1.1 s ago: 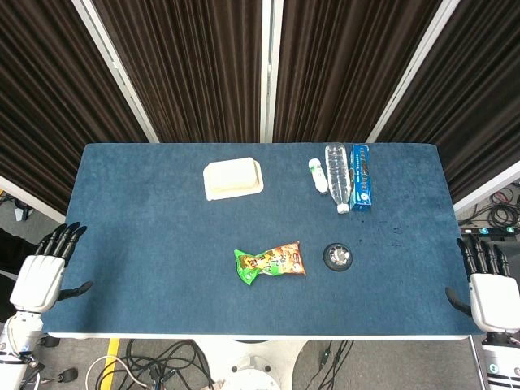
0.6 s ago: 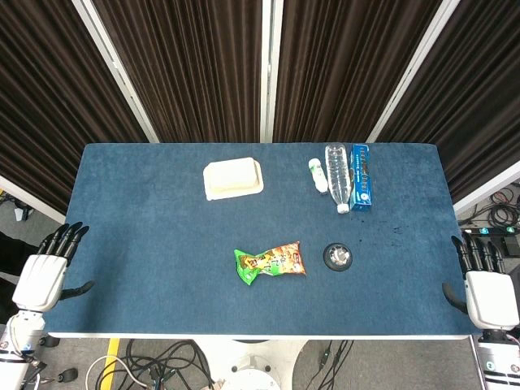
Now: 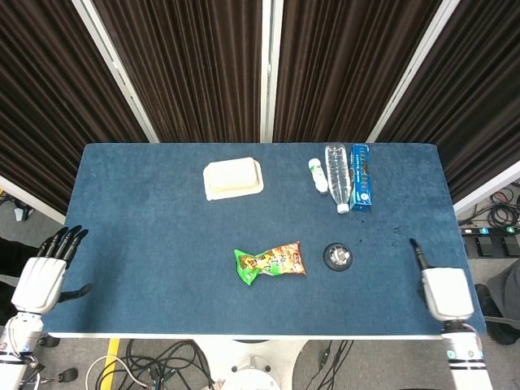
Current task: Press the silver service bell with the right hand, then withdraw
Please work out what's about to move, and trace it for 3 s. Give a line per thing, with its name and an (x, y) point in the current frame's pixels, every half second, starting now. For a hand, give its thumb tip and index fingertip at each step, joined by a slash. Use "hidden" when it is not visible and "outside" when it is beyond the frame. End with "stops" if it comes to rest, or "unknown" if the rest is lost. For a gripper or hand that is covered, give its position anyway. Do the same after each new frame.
left hand: (90, 286)/(88, 231) (87, 286)/(83, 231) (82, 287)/(78, 231) stops
right hand: (424, 283)/(411, 240) (372, 286)/(354, 252) (360, 281)/(342, 249) (358, 280)/(340, 249) (359, 283)/(341, 252) (361, 281)/(343, 250) (401, 274)/(386, 233)

